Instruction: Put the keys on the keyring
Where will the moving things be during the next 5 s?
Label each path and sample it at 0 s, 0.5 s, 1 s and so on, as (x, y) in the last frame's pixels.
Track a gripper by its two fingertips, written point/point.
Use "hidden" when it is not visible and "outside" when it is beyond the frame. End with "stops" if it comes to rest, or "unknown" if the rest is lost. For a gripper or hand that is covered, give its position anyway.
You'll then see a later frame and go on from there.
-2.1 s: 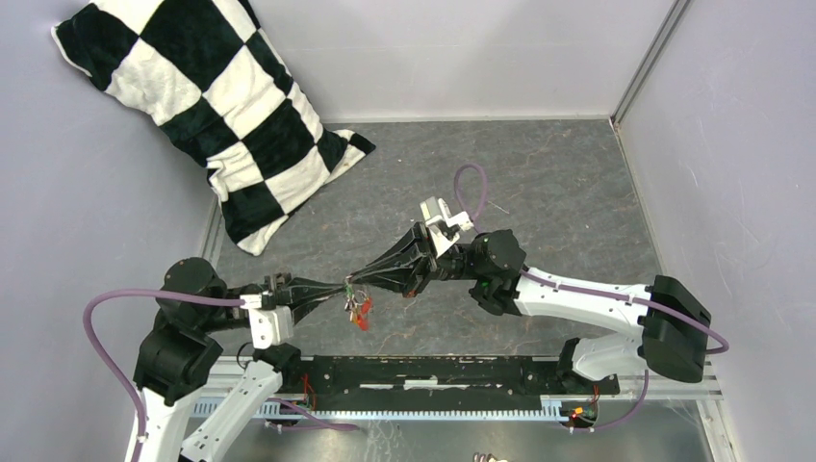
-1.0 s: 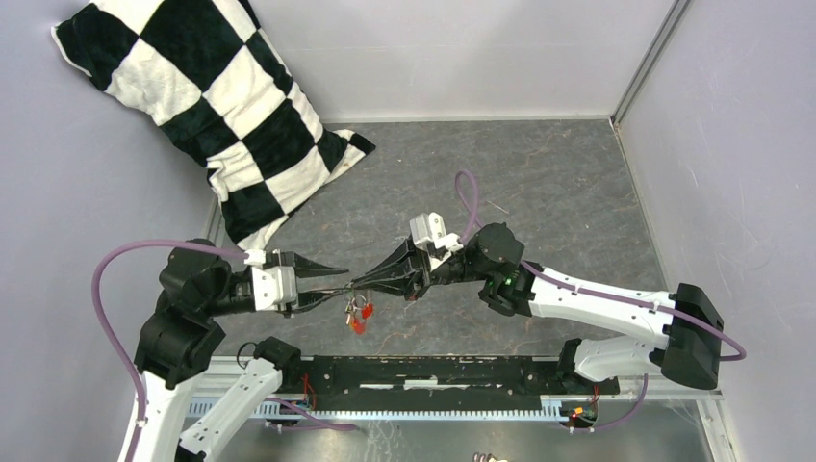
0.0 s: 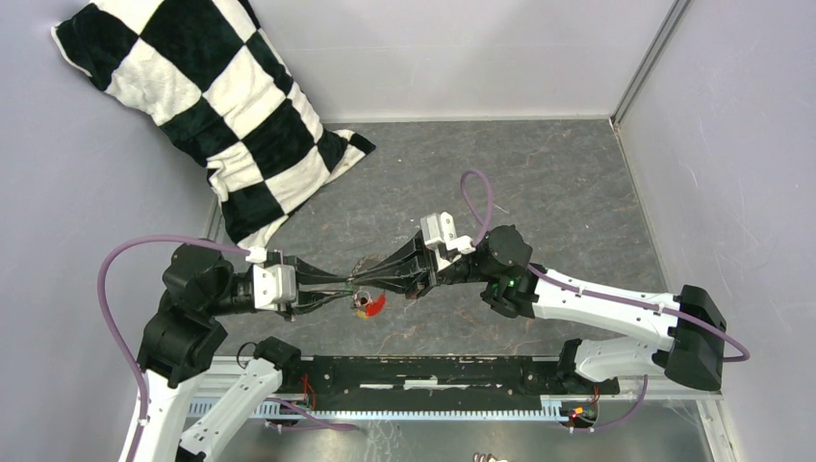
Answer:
robot's left gripper: (353, 280)/(354, 289) (352, 280)/(353, 287) (355, 282)/(355, 282) (354, 283)/(354, 283) (351, 278)/(351, 278) (351, 279)/(351, 279) (351, 279)/(351, 279) (350, 280)/(350, 280) (344, 270)/(348, 295) (343, 274)/(346, 288) (346, 265)/(349, 280)
robot's right gripper: (352, 278)/(352, 278) (352, 277)/(352, 277) (351, 281)/(351, 281) (349, 276)/(347, 249) (353, 286)/(350, 268) (348, 282)/(346, 270) (346, 282)/(344, 273) (346, 278)/(346, 278) (360, 268)/(360, 268) (364, 272)/(364, 272) (364, 276)/(364, 276)

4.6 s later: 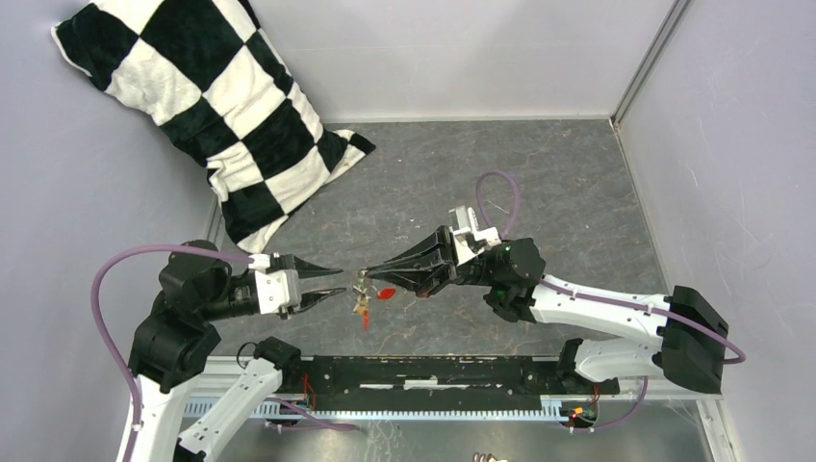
keyring with colored keys: (367, 295) (357, 311) (358, 308) (355, 309) (360, 303) (361, 305) (358, 306) (355, 304) (364, 305) stops
robot's left gripper: (344, 272)/(347, 286) (345, 265)/(348, 279) (348, 277)/(349, 287) (351, 280)/(351, 287) (351, 286)/(351, 286) (350, 288)/(350, 288) (351, 284)/(351, 284) (351, 282)/(351, 282) (351, 282)/(351, 282) (344, 268)/(348, 291) (345, 269)/(349, 292)
robot's right gripper: (366, 270)/(366, 270) (360, 280)/(360, 280) (358, 283)/(358, 283) (351, 281)/(351, 281) (342, 280)/(342, 267) (352, 275)/(350, 266) (356, 280)/(354, 269) (352, 281)/(349, 270) (348, 280)/(348, 280) (363, 287)/(363, 287) (364, 280)/(364, 280)

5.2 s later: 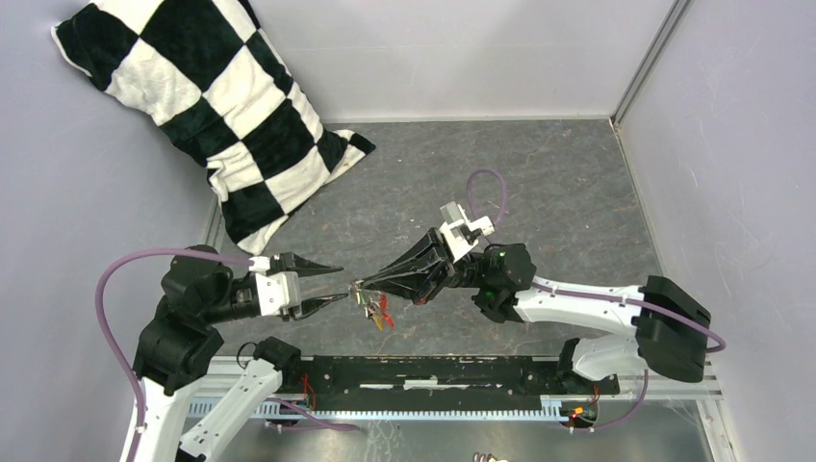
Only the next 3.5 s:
keyring with colored keys: (372, 305) (376, 297) (404, 256) (440, 256) (442, 248) stops
robot's left gripper: (345, 269)/(349, 291) (343, 258)/(352, 301) (326, 225)/(353, 253) (313, 222)/(344, 245) (312, 223)/(344, 245) (306, 210)/(339, 227) (290, 227)/(321, 234) (290, 228)/(322, 233)
robot's right gripper: (362, 280)/(362, 280) (371, 266)/(371, 266) (409, 230)/(409, 230) (438, 231)/(438, 231) (436, 216)/(437, 216) (439, 210)/(467, 194) (539, 251)/(576, 252) (571, 228)/(609, 240)

